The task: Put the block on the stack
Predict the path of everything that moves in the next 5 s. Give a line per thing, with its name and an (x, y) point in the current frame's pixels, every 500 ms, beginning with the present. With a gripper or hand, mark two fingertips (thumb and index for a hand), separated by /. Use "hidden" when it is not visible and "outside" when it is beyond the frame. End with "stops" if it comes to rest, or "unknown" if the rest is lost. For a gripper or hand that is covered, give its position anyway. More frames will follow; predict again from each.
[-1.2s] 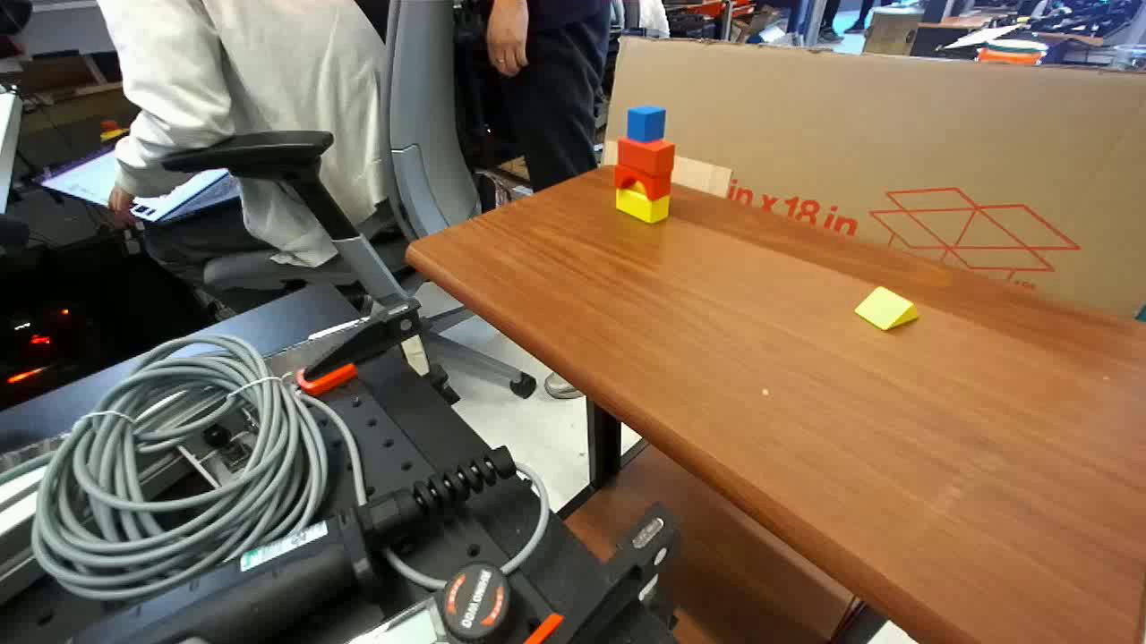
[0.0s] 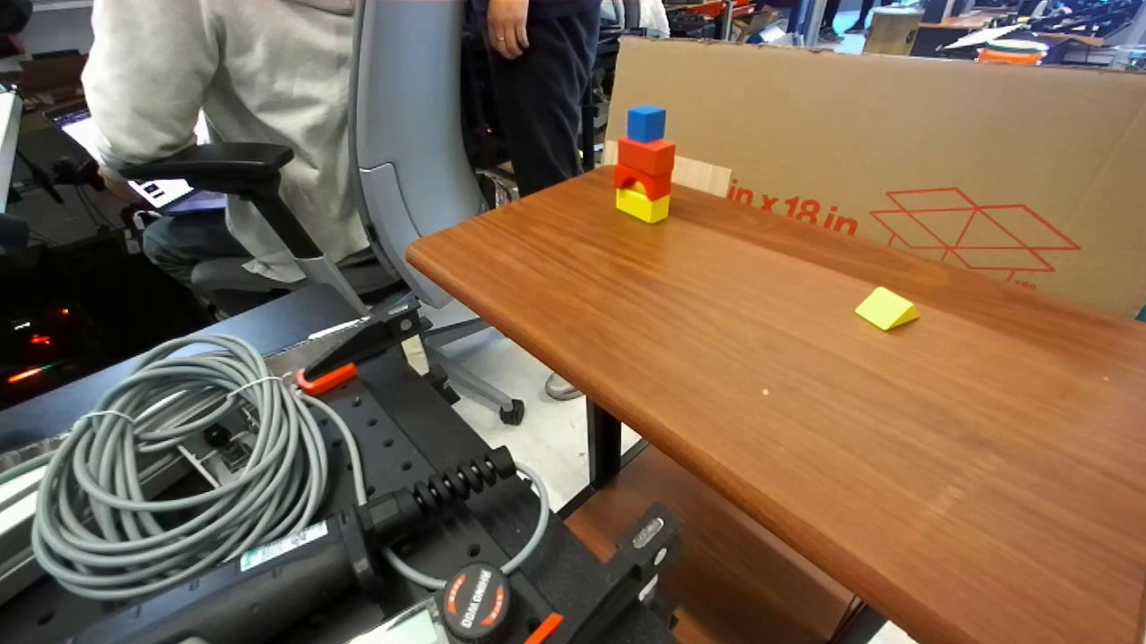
yellow triangular block: (886, 308) (886, 308) (886, 308) (886, 308) (886, 308) (886, 308) (886, 306) (886, 303) (870, 189) (806, 76) (687, 54)
black robot gripper: outside (845, 109)/(1094, 134) (863, 216)/(1052, 264) (859, 254)/(1008, 310) (855, 261)/(986, 312) (850, 268)/(964, 315) (853, 279)/(941, 317) (867, 295)/(915, 317) (852, 189)/(894, 200) (788, 80)/(829, 85) (674, 57)/(706, 61)
human hand on the left: (125, 182)/(138, 200) (91, 80)/(58, 114) (110, 55)/(80, 73) (113, 25)/(97, 21) outside outside outside outside outside outside outside
human hand on the right: (526, 46)/(516, 57) (549, 46)/(539, 59) (557, 49)/(548, 61) (557, 52)/(551, 65) (552, 55)/(547, 67) (547, 57)/(542, 69) (549, 59)/(543, 70) (560, 61)/(555, 71) (556, 63)/(550, 74) stops

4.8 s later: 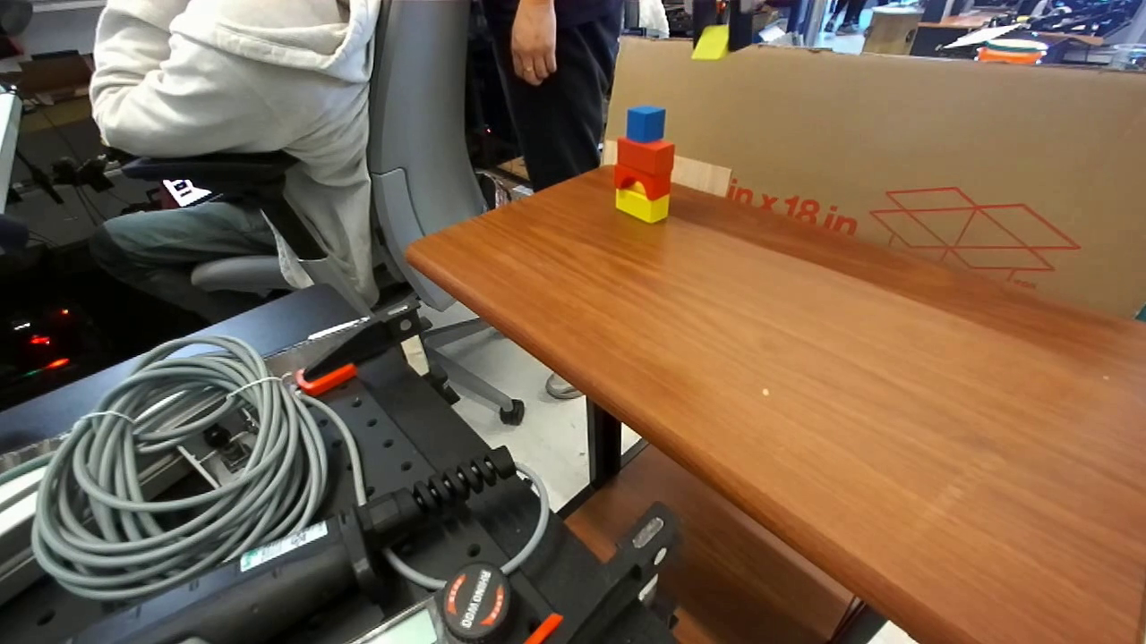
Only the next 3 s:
yellow triangular block: (716, 43) (644, 70) (635, 88) (641, 92) (648, 100) stops
black robot gripper: (702, 46)/(736, 50) (631, 73)/(662, 77) (623, 89)/(653, 95) (630, 92)/(659, 97) (636, 100)/(664, 106) (629, 91)/(683, 94) (638, 63)/(723, 61)
human hand on the right: (555, 68)/(548, 80) (548, 66)/(541, 79) (556, 47)/(547, 60) (557, 16)/(548, 29) outside outside outside

